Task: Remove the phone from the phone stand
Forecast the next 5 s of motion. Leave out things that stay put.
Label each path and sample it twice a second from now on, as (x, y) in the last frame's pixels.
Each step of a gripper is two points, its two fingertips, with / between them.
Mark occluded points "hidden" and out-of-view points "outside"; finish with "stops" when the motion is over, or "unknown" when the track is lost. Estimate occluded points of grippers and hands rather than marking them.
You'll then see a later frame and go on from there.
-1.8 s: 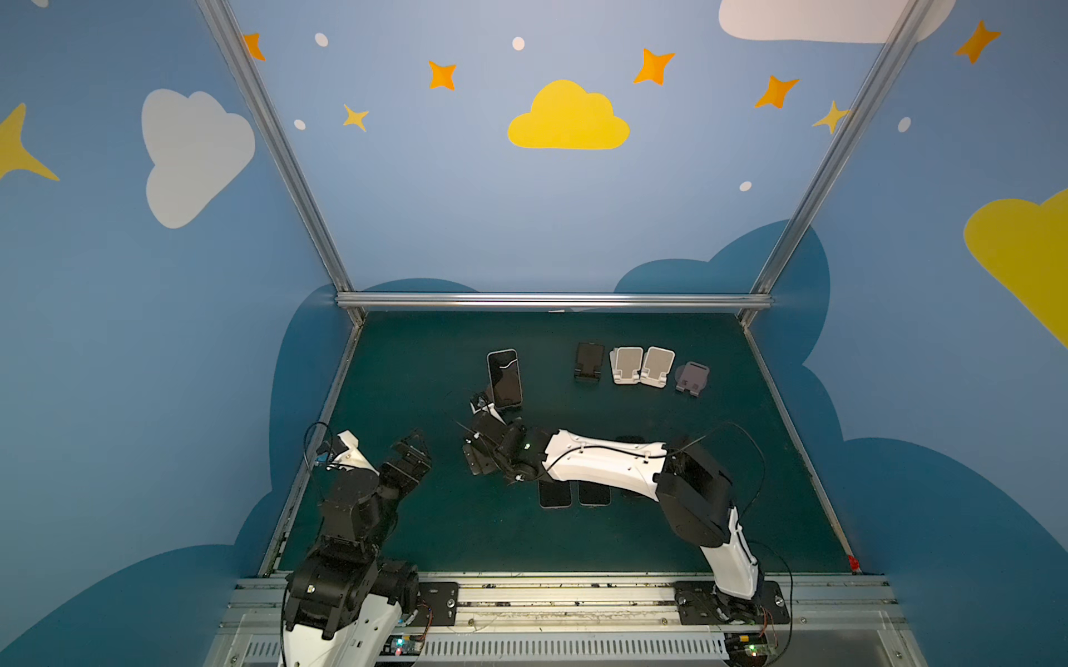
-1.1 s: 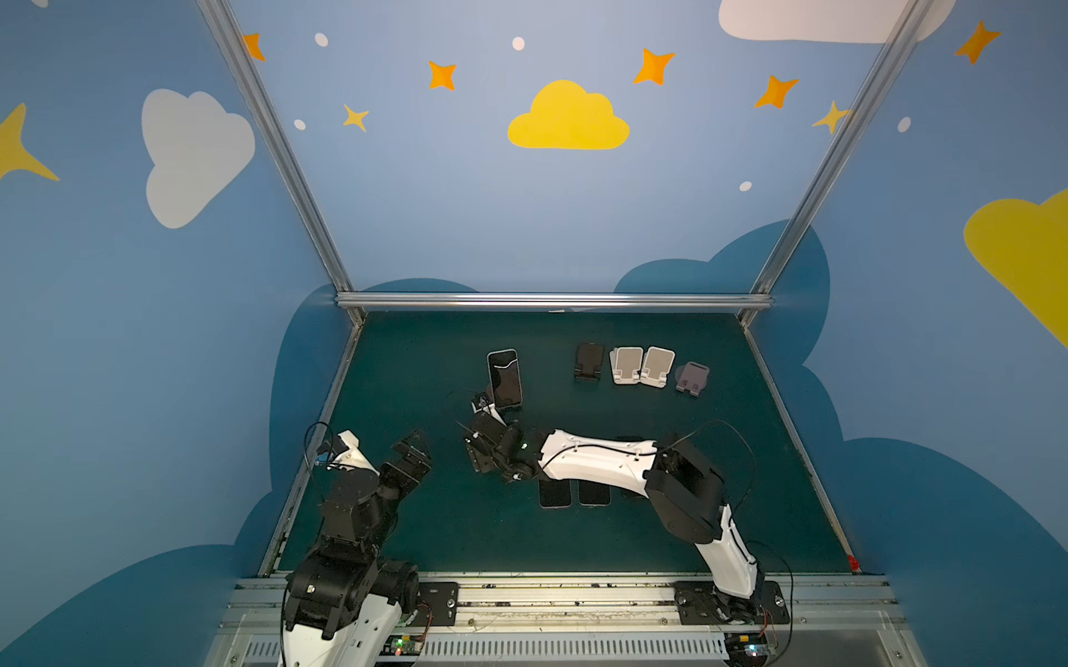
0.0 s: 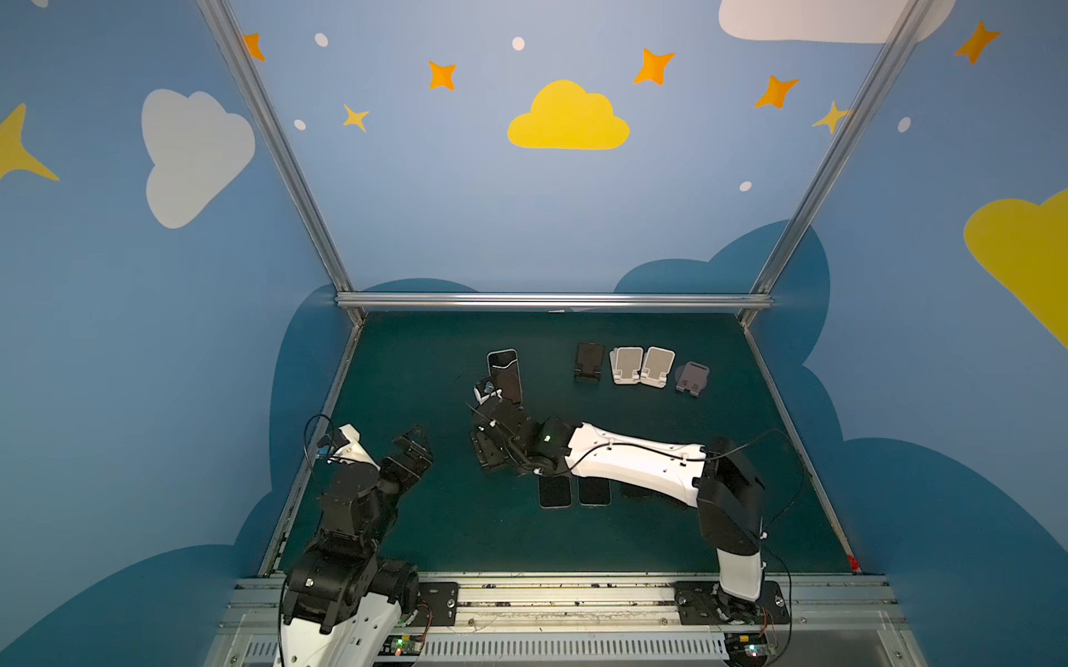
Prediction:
dark blue phone: (494, 434) (532, 427) (666, 415) (736, 446) (742, 453) (729, 457) stops
left gripper: (416, 425)/(432, 445) (417, 417)/(434, 439) (432, 389)/(449, 409) (458, 369)/(473, 395) (459, 367)/(474, 394) (456, 372)/(471, 399) (456, 372)/(471, 399) (454, 372)/(469, 399) (437, 390)/(456, 415) (402, 425)/(424, 447) (399, 429)/(422, 450)
right gripper: (479, 449)/(511, 440) (516, 442)/(547, 435) (649, 425)/(681, 427) (717, 444)/(751, 457) (724, 441)/(759, 458) (714, 440)/(751, 457) (713, 439)/(753, 457) (709, 434)/(756, 455) (631, 402)/(676, 410) (484, 472)/(516, 462) (474, 457)/(509, 450)

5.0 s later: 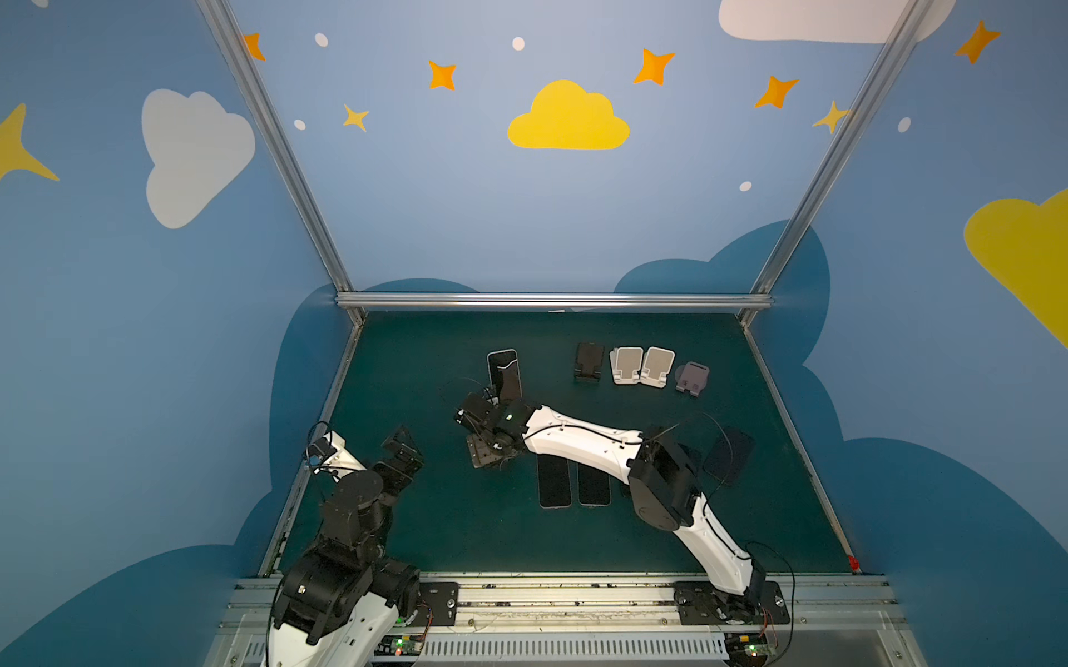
black phone stand: (491, 445) (491, 445) (519, 405) (547, 365) stops
left gripper: (399, 429)/(422, 450) (400, 429)/(424, 450) (401, 427)/(424, 449) (402, 426)/(424, 449) (418, 423)/(436, 449) (437, 420)/(451, 449) (462, 407)/(483, 427) (487, 393)/(515, 406) (507, 382)/(540, 389) (503, 385)/(537, 389) (500, 388)/(535, 390)
right gripper: (474, 457)/(509, 450) (479, 455)/(506, 449) (506, 414)/(532, 409) (534, 373)/(559, 370) (538, 365)/(563, 362) (536, 365)/(562, 362) (566, 380)/(586, 389) (597, 395)/(609, 415) (621, 407)/(628, 437) stops

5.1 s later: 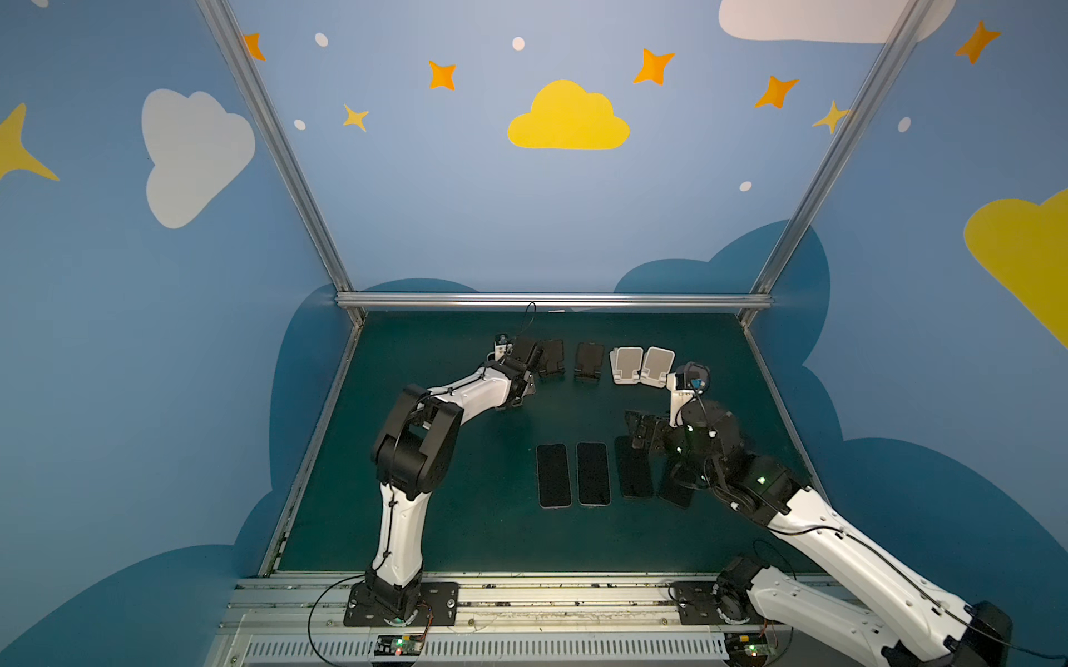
silver-edged phone: (504, 379) (504, 379) (504, 379) (502, 380) (497, 414) (500, 437) (505, 457) (509, 472) stops
left gripper: (499, 389)/(534, 390) (496, 390)/(529, 390) (494, 391)/(526, 391) (492, 393)/(526, 393) (486, 430)/(519, 430) (486, 450)/(521, 450) (490, 465)/(525, 465) (492, 477)/(529, 477) (493, 477)/(530, 477) (498, 477)/(536, 479) (503, 479)/(539, 482)

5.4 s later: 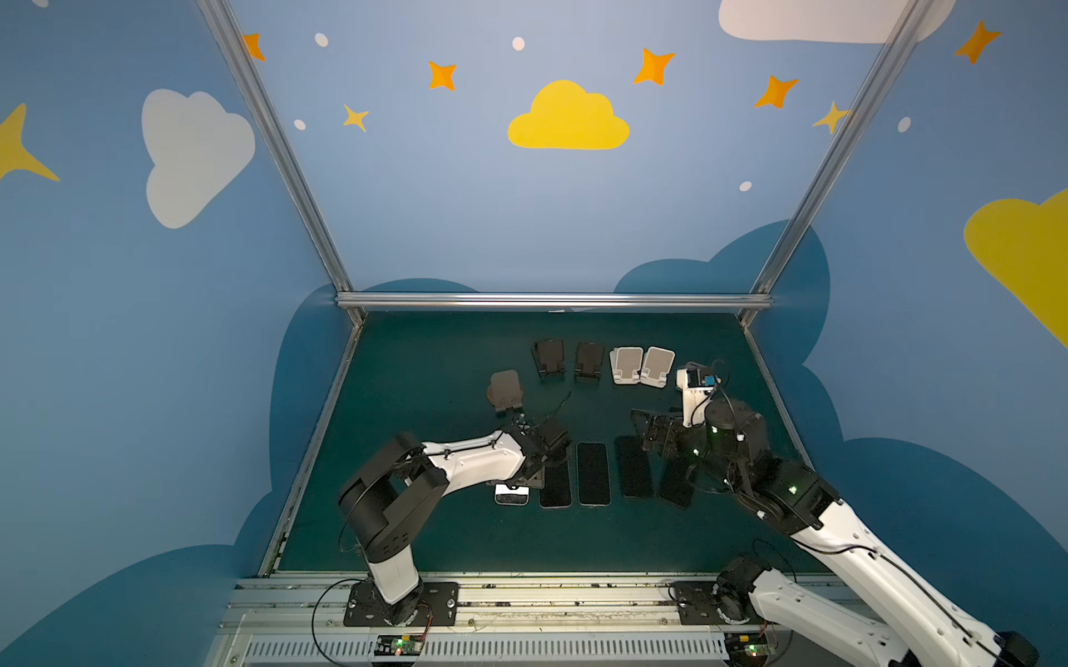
gray phone stand: (504, 392) (504, 392) (504, 392) (504, 392) (504, 392) (506, 386) (510, 371) stops
left gripper: (507, 480)/(541, 484) (509, 482)/(542, 485) (512, 455)/(546, 457) (505, 411)/(539, 412) (501, 395)/(534, 396) (502, 390)/(531, 392) (505, 377)/(533, 380) (506, 365)/(536, 368) (496, 352)/(522, 355) (456, 394)/(486, 387) (376, 440)/(439, 427)
right gripper: (631, 412)/(639, 445) (643, 414)/(649, 447) (647, 417)/(654, 450) (636, 414)/(645, 447) (632, 414)/(641, 445) (634, 414)/(642, 445) (636, 415)/(645, 445) (643, 413)/(652, 444) (654, 404)/(661, 437) (646, 404)/(654, 435) (666, 402)/(674, 425)

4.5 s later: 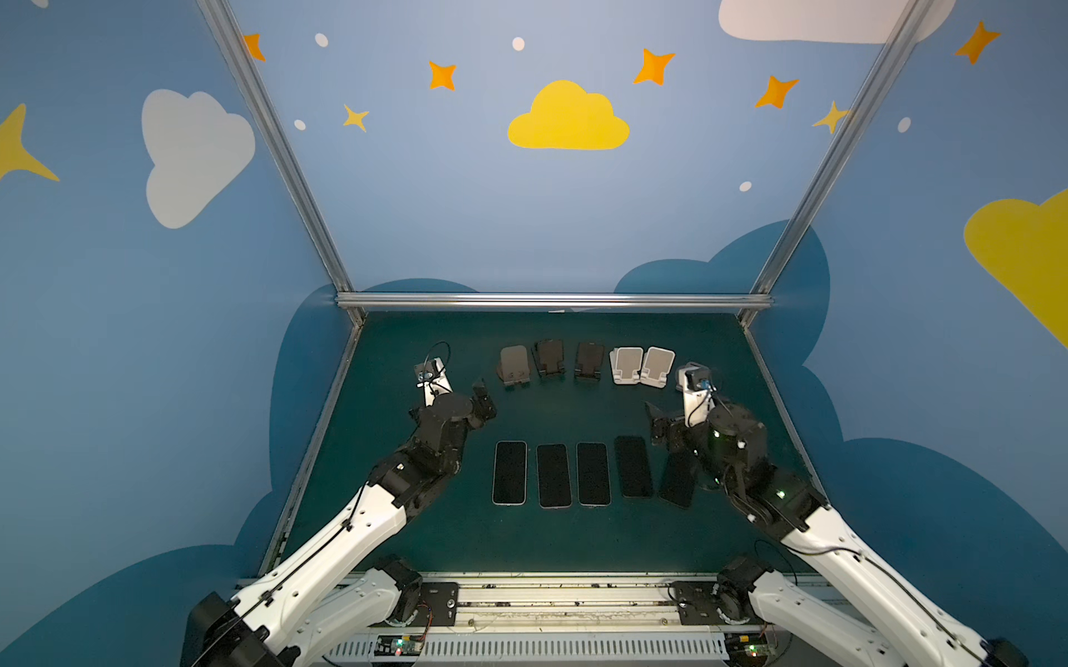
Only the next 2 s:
left gripper: (456, 394)/(486, 387) (376, 440)/(439, 427) (411, 419)/(442, 414) (422, 410)/(445, 405) (422, 409)/(446, 404)
right gripper: (646, 404)/(654, 435) (666, 402)/(674, 425) (670, 423)/(678, 446) (679, 405)/(679, 430) (683, 398)/(678, 423)

